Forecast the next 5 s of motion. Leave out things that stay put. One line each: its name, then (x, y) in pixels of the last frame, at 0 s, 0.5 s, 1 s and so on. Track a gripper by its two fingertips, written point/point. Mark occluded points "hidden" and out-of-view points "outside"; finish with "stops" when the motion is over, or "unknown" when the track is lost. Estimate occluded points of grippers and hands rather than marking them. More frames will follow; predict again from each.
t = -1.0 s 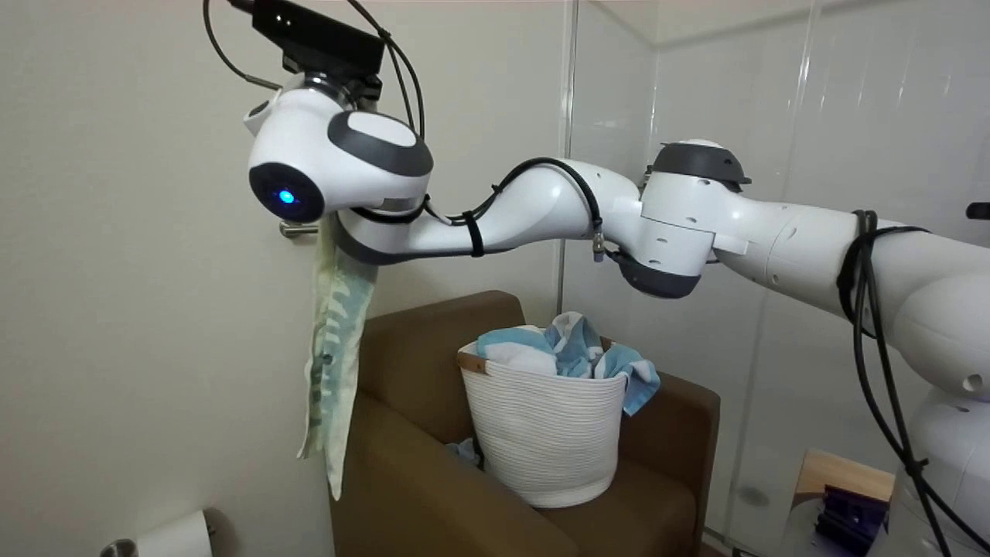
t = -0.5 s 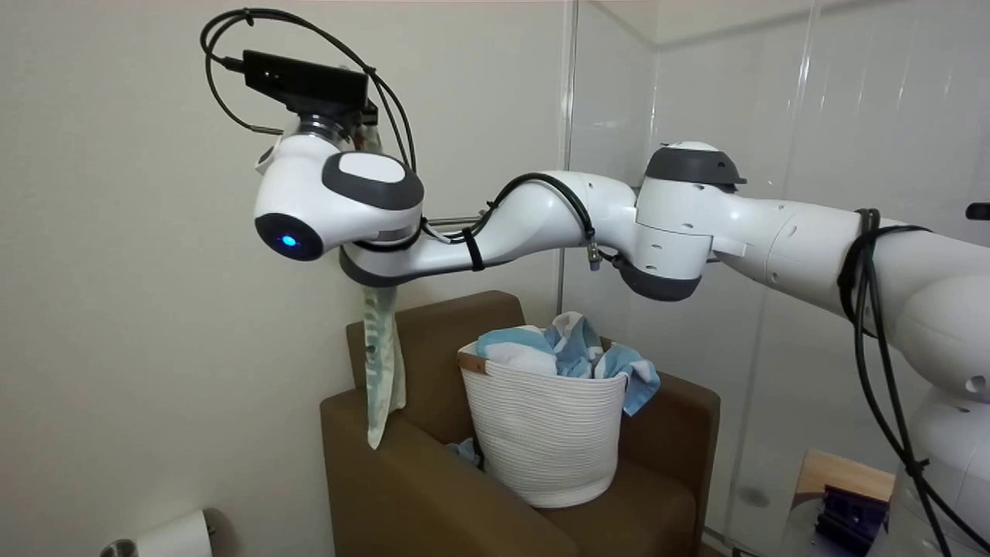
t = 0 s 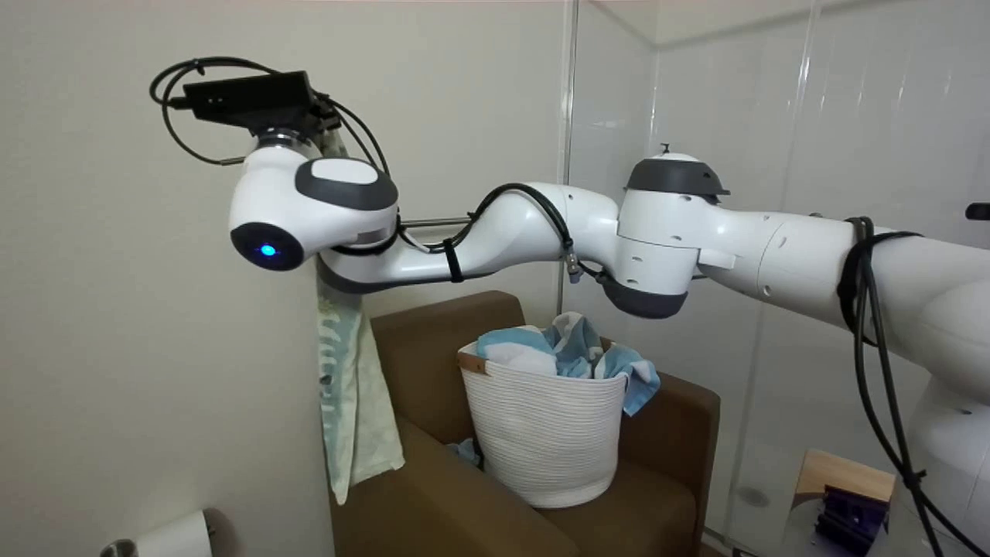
pale green patterned towel: (348, 317) (306, 342) (351, 282) (413, 248) (436, 248) (502, 271) (526, 251) (560, 238) (601, 243) (588, 237) (577, 229)
gripper: (299, 95)/(306, 95) (281, 156)/(286, 154) (330, 100)/(333, 97) (381, 73)/(384, 70) (457, 101)/(459, 98) (476, 97)/(478, 95) (535, 85)/(537, 83) (603, 83)/(605, 81) (631, 100)/(633, 99) (607, 98)/(610, 97) (586, 74)/(588, 72)

